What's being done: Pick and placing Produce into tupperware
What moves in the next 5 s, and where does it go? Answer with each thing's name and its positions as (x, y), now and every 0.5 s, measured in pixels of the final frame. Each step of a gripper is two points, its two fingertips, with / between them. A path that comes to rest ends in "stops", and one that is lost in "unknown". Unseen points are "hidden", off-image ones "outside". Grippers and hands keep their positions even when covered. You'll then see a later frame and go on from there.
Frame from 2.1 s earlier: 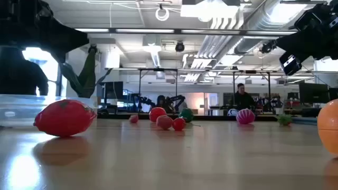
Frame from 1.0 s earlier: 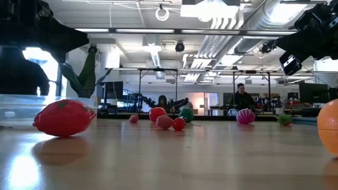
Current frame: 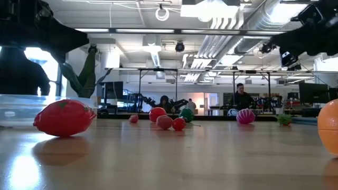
clear plastic container: (43, 111) (43, 111) (43, 111) (43, 111) (43, 111) (43, 111) (43, 111) (54, 111) (72, 111) (89, 112) (118, 112)
robot's left gripper: (90, 42)/(88, 37) (90, 42)/(88, 36) (90, 40)/(88, 34) outside (82, 23)/(80, 16) (88, 51)/(87, 46) (62, 95)/(60, 94) (83, 112)/(83, 114) (107, 112)/(108, 111) (125, 119)/(125, 118) (147, 124)/(148, 123)
robot's right gripper: (269, 37)/(269, 37) (261, 38)/(261, 38) (262, 33)/(262, 33) outside (275, 19)/(275, 19) (275, 48)/(275, 48) stops

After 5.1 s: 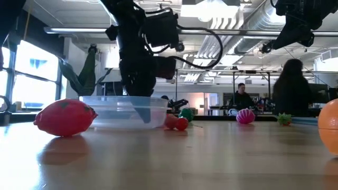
clear plastic container: (124, 112) (128, 113) (134, 113) (140, 113) stops
pinkish-red oval toy fruit: (171, 121) (183, 121) stops
robot's left gripper: (148, 123)/(149, 122) (162, 114)/(163, 113) (160, 114)/(162, 113) (152, 116)/(154, 114) (140, 119)/(139, 117) (138, 118)/(137, 117) (136, 49)/(136, 45) (104, 55)/(103, 52) (78, 56)/(76, 49) (69, 39)/(66, 28) (52, 65)/(54, 62)
robot's right gripper: (273, 49)/(273, 49) (273, 49)/(273, 49) (273, 49)/(273, 49) (273, 49)/(273, 49) (273, 49)/(273, 49) (274, 49)/(274, 49) (275, 49)/(275, 49) (280, 52)/(280, 52) stops

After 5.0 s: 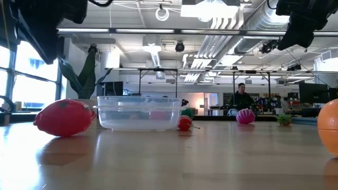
robot's left gripper: (52, 65)/(54, 62) (68, 55)/(72, 51) (65, 57)/(70, 53) (60, 82)/(68, 81) (68, 90)/(78, 88) (67, 94)/(79, 93) (58, 100)/(79, 98) (53, 116)/(84, 115) (55, 127)/(86, 129) (59, 126)/(85, 128) (62, 126)/(82, 127)

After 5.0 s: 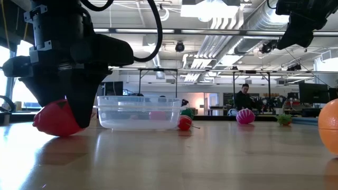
red toy dragon fruit: (63, 118) (66, 101) (109, 58) (139, 59) (134, 93) (130, 106) (128, 109) (127, 110) (127, 111) stops
robot's left gripper: (62, 126)/(82, 127) (66, 109)/(86, 108) (115, 63)/(132, 55) (136, 72)/(152, 66) (132, 101)/(148, 99) (128, 111)/(144, 111) (124, 116)/(139, 117) (122, 116)/(141, 117) (129, 101)/(149, 100) (152, 48)/(168, 44) (151, 56)/(166, 52)

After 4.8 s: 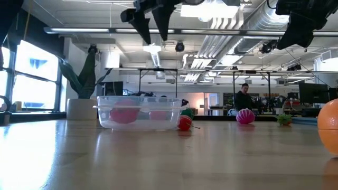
red toy apple: (158, 115) (158, 115) (158, 115) (158, 115) (158, 115) (159, 115) (159, 115) (159, 115) (159, 115) (158, 115) (156, 84)
robot's left gripper: (149, 45)/(164, 42) (154, 69)/(169, 66) (151, 101)/(166, 99) (150, 111)/(166, 109) (151, 113)/(167, 112) (149, 114)/(168, 113) (149, 121)/(168, 120) (153, 120)/(169, 119) (154, 120)/(168, 119) (152, 119)/(166, 118) (151, 85)/(164, 84)

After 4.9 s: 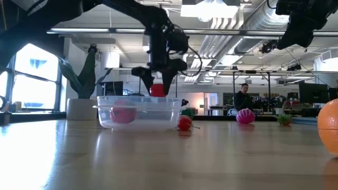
red toy apple: (158, 91) (150, 54) (153, 75) (151, 90) (150, 104) (150, 110) stops
robot's left gripper: (152, 95)/(165, 94) (143, 59)/(157, 59) (146, 83)/(162, 83) (140, 114)/(157, 114) (141, 117)/(159, 116) (143, 117)/(161, 116) (139, 116)/(160, 117) (143, 91)/(160, 89) (133, 78)/(147, 76) (131, 104)/(146, 104) (125, 110)/(143, 112)

